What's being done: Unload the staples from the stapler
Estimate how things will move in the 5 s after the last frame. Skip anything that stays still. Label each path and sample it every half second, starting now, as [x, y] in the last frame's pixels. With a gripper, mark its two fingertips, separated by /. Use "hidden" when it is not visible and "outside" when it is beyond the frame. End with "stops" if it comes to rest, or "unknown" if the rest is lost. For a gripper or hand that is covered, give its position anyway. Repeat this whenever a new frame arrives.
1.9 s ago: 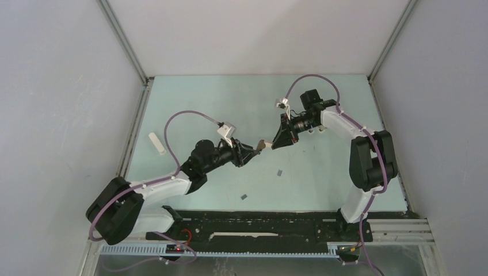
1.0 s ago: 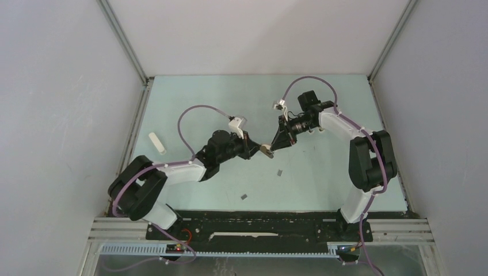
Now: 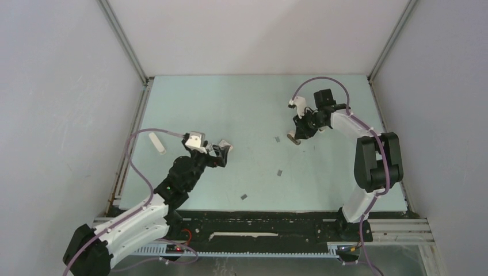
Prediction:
small brown and white stapler: [294, 138] [306, 136] stops
white stapler: [156, 143] [156, 143] [156, 143] [156, 143] [156, 143] [156, 143] [156, 143] [158, 143] [158, 144] [162, 142] [174, 141]
robot's left gripper: [208, 141]/[228, 145] [199, 150]/[219, 152] [198, 150]/[218, 151] [192, 149]/[211, 148] [181, 148]/[199, 143] [167, 149]/[184, 139] [158, 155]/[174, 142] [149, 149]/[158, 134] [154, 148]/[163, 135] [158, 146]/[161, 142] [175, 139]/[179, 136]
robot's right gripper: [297, 137]/[298, 135] [308, 134]/[310, 133] [304, 137]/[312, 129] [292, 136]/[298, 125] [278, 146]/[281, 135] [278, 147]/[281, 135] [277, 149]/[278, 137] stops

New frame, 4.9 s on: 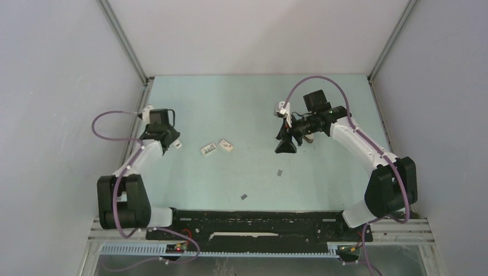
white stapler: [171, 140] [187, 146] [211, 145] [242, 156] [254, 159] stops
robot's left gripper: [169, 138]/[173, 135] [186, 142]/[191, 140] [208, 144]/[213, 144] [244, 156]/[248, 159] [251, 159]/[255, 162] [254, 159]/[257, 163] [254, 157]/[260, 162] [242, 144]/[256, 154] [206, 149]/[226, 154] [206, 151]/[226, 156] [202, 150]/[222, 154]
robot's right gripper: [275, 151]/[277, 139] [276, 150]/[278, 138] [278, 149]/[279, 136] [280, 147]/[282, 135] [281, 147]/[282, 135] [282, 146]/[284, 134] [282, 146]/[284, 133] [280, 153]/[280, 139] [279, 167]/[270, 146] [269, 157]/[258, 141] [266, 161]/[258, 151]

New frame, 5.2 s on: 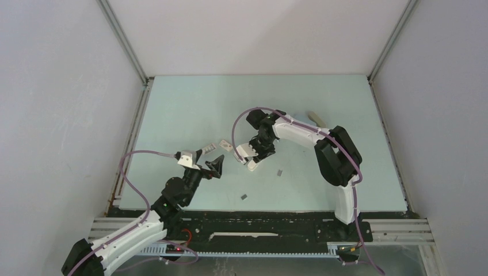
white stapler: [258, 159] [257, 160] [258, 153] [259, 149] stops
robot's left gripper: [202, 150]/[222, 154] [203, 150]/[223, 155] [215, 152]/[233, 161] [228, 152]/[243, 163] [236, 156]/[248, 168] [249, 151]/[258, 164] [256, 155]/[258, 158] [248, 154]/[250, 157] [244, 152]/[247, 155] [246, 148]/[252, 152] [233, 143]/[244, 151]
robot's right gripper: [264, 158]/[258, 152] [265, 157]/[262, 152] [269, 151]/[268, 146] [270, 149]/[269, 144] [270, 150]/[269, 144] [271, 151]/[269, 145] [270, 151]/[269, 145] [272, 150]/[271, 146] [273, 150]/[272, 145] [267, 151]/[266, 147] [265, 150]/[264, 146]

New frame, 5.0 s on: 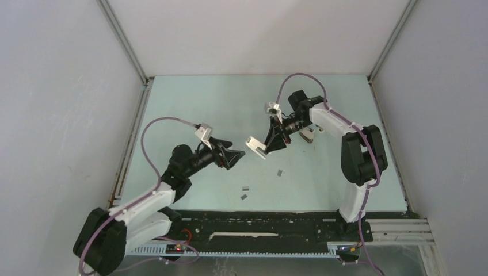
white stapler: [257, 147] [275, 134] [326, 108] [340, 114] [332, 123] [331, 122] [330, 122] hidden hidden hidden hidden
robot's left gripper: [233, 143]/[244, 151] [208, 149]/[225, 154] [205, 150]/[223, 154] [203, 149]/[221, 152] [203, 148]/[221, 152] [202, 148]/[221, 151] [202, 148]/[220, 151] [201, 150]/[219, 152] [198, 152]/[215, 151] [197, 153]/[214, 151] [197, 142]/[211, 138]
robot's right gripper: [265, 150]/[264, 146] [279, 137]/[280, 133] [336, 114]/[341, 112] [345, 121]/[351, 119] [334, 127]/[339, 125] [330, 128]/[340, 124] [331, 117]/[346, 110] [300, 133]/[307, 121] [289, 146]/[291, 131] [286, 149]/[288, 133] [286, 150]/[287, 134]

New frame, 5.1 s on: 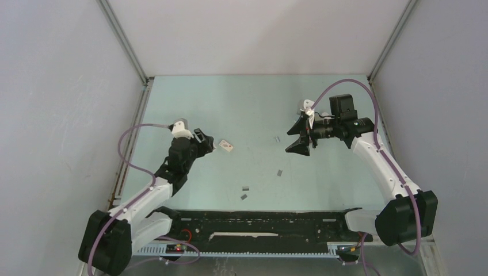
robot's left gripper: [199, 142]/[211, 138] [196, 148]/[205, 144] [197, 148]/[205, 143] [198, 151]/[205, 147] [199, 142]/[208, 139] [201, 139]/[211, 137] [202, 145]/[211, 144] [203, 145]/[211, 144] stops

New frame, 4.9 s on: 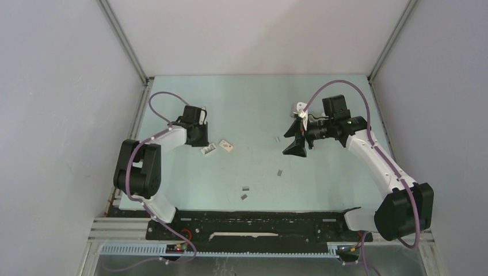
small white tray of staples: [208, 149] [209, 149] [210, 149] [212, 149] [213, 149] [213, 149] [213, 149] [213, 150] [217, 159] [225, 161] [235, 161]
robot's left gripper: [203, 145]/[207, 145] [205, 146]/[206, 146] [207, 147]/[208, 147] [209, 147]/[209, 147] [209, 151]/[211, 151] [206, 148]/[209, 148] [208, 147]/[210, 147] [211, 147]/[211, 147] [215, 156]/[215, 156] [219, 161]/[219, 161] [228, 163]/[228, 163]

